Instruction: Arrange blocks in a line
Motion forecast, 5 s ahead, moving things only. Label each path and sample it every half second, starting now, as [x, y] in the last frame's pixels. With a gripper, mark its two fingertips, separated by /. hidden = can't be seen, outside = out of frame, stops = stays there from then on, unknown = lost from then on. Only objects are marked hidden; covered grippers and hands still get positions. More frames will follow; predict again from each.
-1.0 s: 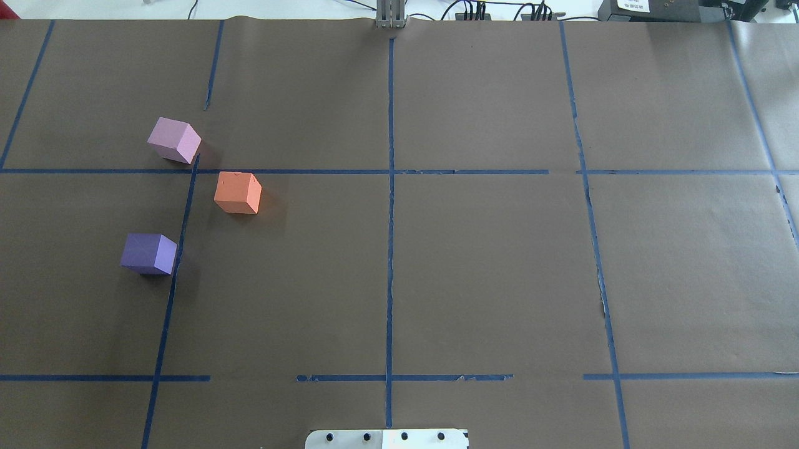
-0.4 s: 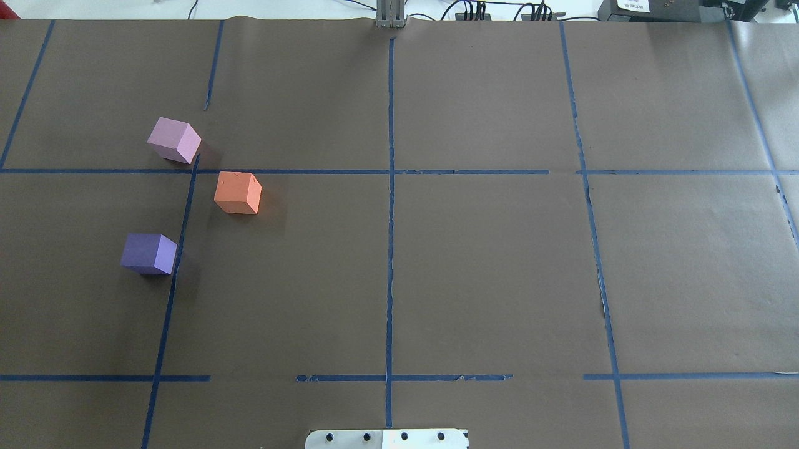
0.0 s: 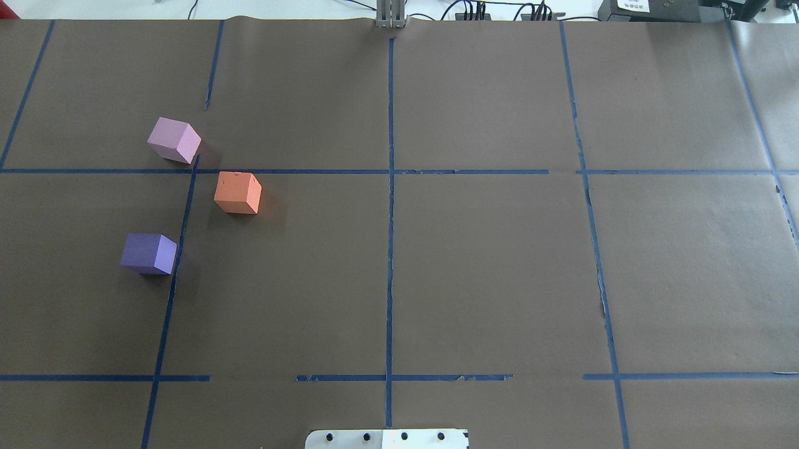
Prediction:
orange block: [237, 193] [237, 193] [237, 193] [237, 193] [237, 193] [237, 193] [234, 187] [230, 180] [218, 171] [168, 149] [110, 153]
robot's left gripper: outside [13, 121]/[73, 122] [152, 171]/[203, 171] [194, 189]/[241, 191] [211, 187]/[256, 190] [211, 185]/[255, 188] [217, 194]/[261, 197] [227, 199]/[257, 201] [211, 177]/[239, 178] [162, 152]/[193, 156] [87, 152]/[118, 159]

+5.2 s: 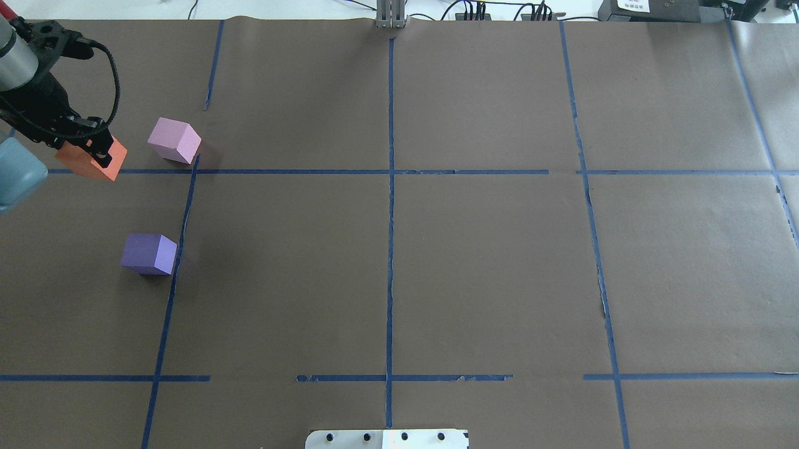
orange block: [91, 156] [111, 171] [140, 186] [150, 193] [153, 195] stops
robot's left gripper: [78, 158]/[108, 164] [95, 173]/[123, 176] [127, 191]/[153, 193] [138, 197]/[164, 199] [142, 200]/[166, 202] [143, 201]/[169, 203] [133, 198]/[175, 200] [118, 177]/[160, 179] [48, 138]/[94, 141] outside outside

